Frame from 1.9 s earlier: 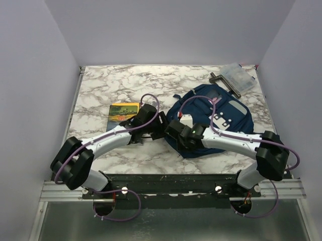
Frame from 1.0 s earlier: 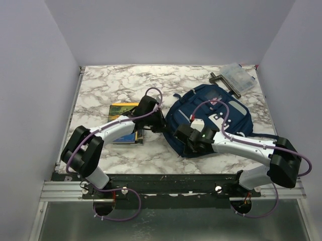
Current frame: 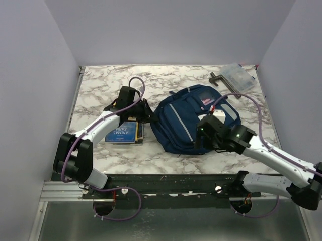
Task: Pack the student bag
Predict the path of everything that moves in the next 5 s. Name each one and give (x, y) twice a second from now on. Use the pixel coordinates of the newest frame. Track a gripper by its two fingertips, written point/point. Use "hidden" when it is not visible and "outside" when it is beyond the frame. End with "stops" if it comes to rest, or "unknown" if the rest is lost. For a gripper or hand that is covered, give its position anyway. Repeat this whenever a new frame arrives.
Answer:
navy blue backpack: (196, 119) (196, 120) (199, 119) (203, 118) stops
robot's left gripper: (158, 119)/(159, 119) (154, 118)/(160, 117) (120, 122)/(132, 118) (110, 137)/(119, 126) (120, 141)/(125, 129) (123, 143)/(127, 130) (124, 144)/(126, 130) (122, 141)/(124, 133) (121, 136)/(121, 135) (121, 147)/(124, 137) (124, 137)/(124, 135)
robot's right gripper: (196, 143)/(211, 144) (169, 141)/(182, 136) (165, 135)/(174, 132) (180, 128)/(180, 128) (171, 133)/(176, 131) (171, 134)/(176, 132) (173, 134)/(173, 134) (179, 126)/(179, 126) (183, 118)/(183, 118) stops

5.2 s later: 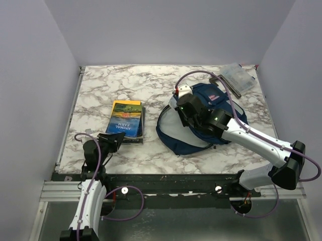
navy blue backpack: (202, 119) (200, 117) (199, 117) (198, 118) (198, 120) (198, 121) (199, 123) (198, 124) stops
Animal Farm book: (124, 120) (128, 117) (165, 120) (188, 120) hidden hidden (205, 119) (204, 120) (203, 120) hidden hidden
robot's left gripper: (124, 133)/(124, 133) (122, 124)/(123, 123) (154, 131)/(154, 131) (182, 122)/(182, 122) (193, 120)/(193, 119) (194, 120)/(194, 120) (189, 124)/(195, 118) (184, 126)/(192, 119) (133, 125)/(143, 119) (105, 140)/(109, 128) (107, 133)/(109, 125)
robot's right gripper: (182, 115)/(182, 115) (187, 106)/(187, 106) (186, 104)/(186, 104) (185, 105)/(185, 105) (187, 105)/(187, 105) (189, 107)/(189, 107) (193, 110)/(193, 110) (192, 111)/(192, 111) (189, 117)/(189, 117) (186, 120)/(186, 120) (185, 120)/(185, 120)

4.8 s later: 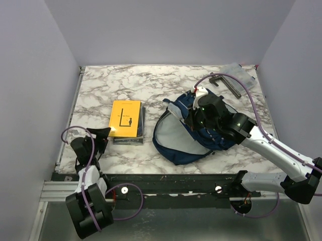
yellow book: (125, 118) (125, 118) (124, 115) (130, 113) (155, 133) (177, 136) hidden hidden (205, 120) (203, 121) hidden
robot's left gripper: (107, 138)/(109, 127) (110, 133)/(111, 125) (112, 125)/(112, 124) (110, 117)/(110, 117) (130, 126)/(130, 125) (156, 131)/(156, 131) (181, 119)/(182, 118) (190, 113)/(190, 112) (186, 119)/(189, 115) (180, 121)/(188, 115) (159, 123)/(167, 120)

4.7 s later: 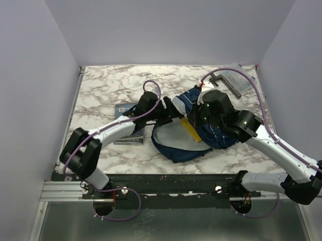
dark blue paperback with barcode: (129, 122) (129, 122) (129, 122) (131, 121) (134, 120) (134, 119) (134, 119) (135, 119) (142, 103) (147, 94) (143, 96)
robot's left gripper: (173, 120)/(181, 115) (126, 122)/(135, 117) (112, 120)/(120, 113) (117, 127)/(125, 120) (124, 128)/(133, 123) (124, 128)/(132, 122) (123, 128)/(132, 122) (119, 122)/(128, 117) (122, 117)/(128, 111) (141, 114)/(143, 104) (148, 103)/(149, 97)
robot's right gripper: (188, 116)/(188, 116) (172, 140)/(175, 139) (139, 124)/(150, 123) (136, 127)/(149, 128) (138, 126)/(150, 128) (140, 123)/(151, 125) (143, 128)/(147, 129) (145, 130)/(146, 131) (150, 106)/(150, 108) (155, 99)/(154, 100) (154, 103)/(154, 105)

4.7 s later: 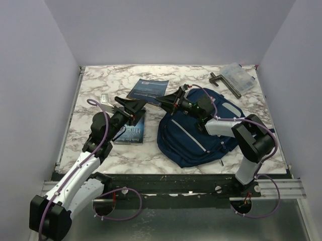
dark blue paperback with barcode: (148, 92) (139, 99) (130, 106) (124, 113) (129, 120) (132, 123) (135, 125) (149, 131) (169, 131) (186, 128) (193, 128)
robot's left gripper: (144, 109)/(146, 100) (149, 100)/(149, 98) (134, 109)/(135, 109) (123, 124)/(125, 123) (127, 129)/(129, 129) (130, 131)/(131, 131) (132, 132)/(133, 132) (141, 136)/(142, 136) (165, 137)/(166, 136) (187, 130)/(187, 129) (183, 136)/(189, 129)
robot's right gripper: (155, 100)/(154, 102) (155, 105)/(155, 106) (168, 121)/(179, 121) (180, 148)/(192, 140) (169, 147)/(175, 142) (172, 150)/(175, 147) (175, 143)/(175, 143) (181, 125)/(181, 125) (180, 122)/(180, 122) stops

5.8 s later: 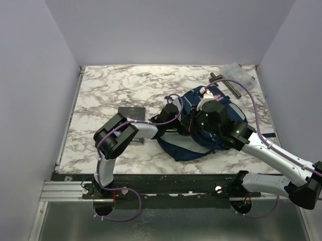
dark teal illustrated book: (130, 126) (130, 126) (130, 126) (130, 126) (130, 125) (131, 125) (131, 125) (132, 124) (136, 121) (141, 112) (163, 99)
robot's left gripper: (198, 130)/(200, 129) (190, 137)/(195, 133) (163, 132)/(168, 129) (117, 120)/(126, 113) (110, 127)/(117, 117) (115, 131)/(122, 121) (118, 129)/(122, 122) (118, 126)/(123, 121) (126, 128)/(130, 123) (122, 119)/(128, 114) (105, 110)/(120, 106)
robot's right gripper: (181, 121)/(181, 121) (182, 121)/(182, 121) (182, 131)/(182, 130) (164, 134)/(172, 132) (138, 130)/(150, 131) (135, 128)/(145, 133) (135, 129)/(144, 134) (137, 129)/(143, 134) (137, 126)/(141, 130) (139, 120)/(141, 121) (170, 108)/(173, 108)

